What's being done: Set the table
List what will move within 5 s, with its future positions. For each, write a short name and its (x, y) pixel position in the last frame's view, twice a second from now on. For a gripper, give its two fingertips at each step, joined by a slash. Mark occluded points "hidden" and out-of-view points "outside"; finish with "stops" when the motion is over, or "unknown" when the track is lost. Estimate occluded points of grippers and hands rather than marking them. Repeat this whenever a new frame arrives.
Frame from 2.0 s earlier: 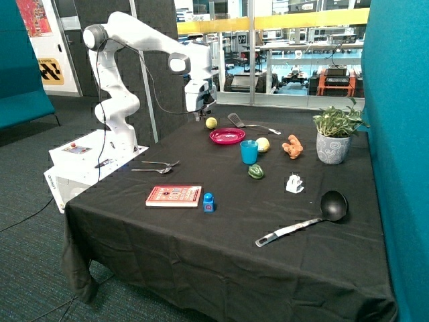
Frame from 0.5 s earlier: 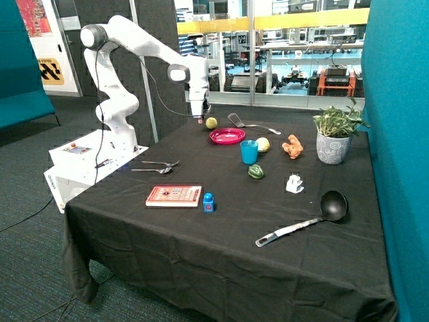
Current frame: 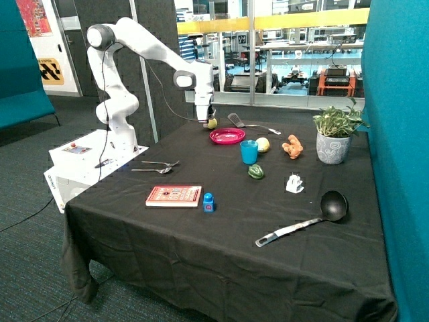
gripper: (207, 127)/(208, 124) (211, 130)/(213, 127) (212, 133)/(214, 130) (215, 135)/(218, 132) (218, 138)/(220, 135) (219, 141)/(221, 138) (220, 142)/(222, 140) (221, 144)/(223, 141) (221, 143)/(221, 143) (220, 143)/(220, 142) (217, 141)/(218, 141)

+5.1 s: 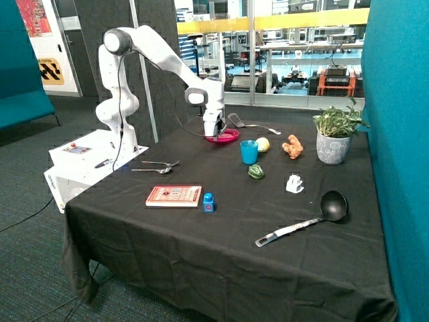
pink plastic plate: (222, 135) (219, 134) (217, 131) (212, 129) (201, 129) (191, 129) (186, 132) (179, 136) (175, 140) (174, 143) (175, 144)
gripper: (217, 140)/(217, 140) (215, 135)/(215, 134) (214, 131)/(214, 131) (209, 128)/(209, 128) (195, 128)/(196, 128) (185, 129)/(185, 129) (178, 132)/(178, 132) (170, 135)/(170, 135) (163, 140)/(164, 140) (164, 143)/(164, 143) (165, 145)/(165, 145)

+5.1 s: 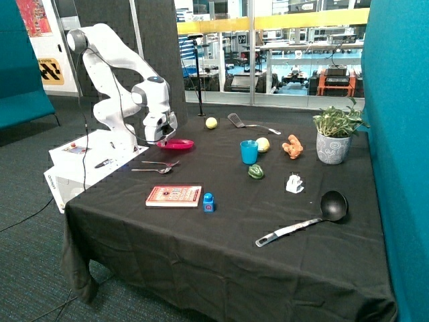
gripper: (165, 146)/(165, 146) (166, 148)/(166, 148) (165, 150)/(166, 150) (165, 150)/(165, 150) (168, 147)/(171, 145) (177, 143)/(181, 139) (190, 137)/(194, 134) (204, 131)/(207, 129) (217, 131)/(220, 128) (225, 133)/(229, 129) (230, 136)/(234, 133)

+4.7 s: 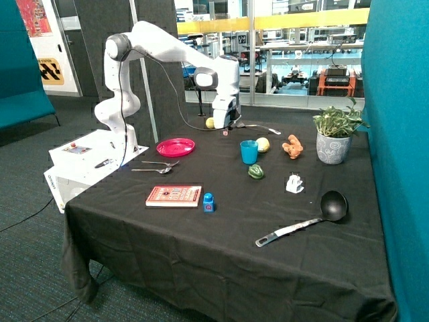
gripper: (227, 134)/(231, 131) (232, 137)/(236, 134) (236, 139)/(240, 136) (239, 144)/(243, 140) (242, 144)/(246, 140) (243, 146)/(247, 143) (242, 149)/(246, 145) (241, 150)/(245, 146) stops

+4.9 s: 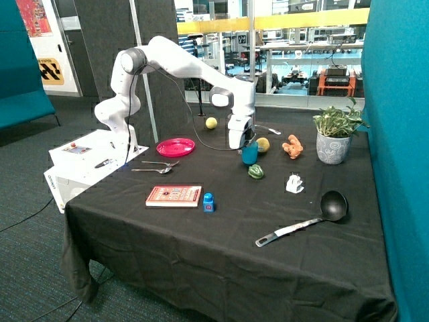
blue plastic cup: (249, 152) (248, 151) (246, 150) (245, 150) (240, 145) (235, 141) (230, 137) (222, 135) (215, 133) (208, 132) (203, 134)
gripper: (242, 153)/(245, 149) (243, 152)/(244, 151) (242, 151)/(242, 151) (240, 150)/(240, 150) (238, 147)/(238, 147) (234, 141)/(235, 141) (225, 137)/(225, 137) (217, 134)/(217, 133) (210, 132)/(211, 132) (203, 133)/(203, 132) (197, 135)/(197, 135)

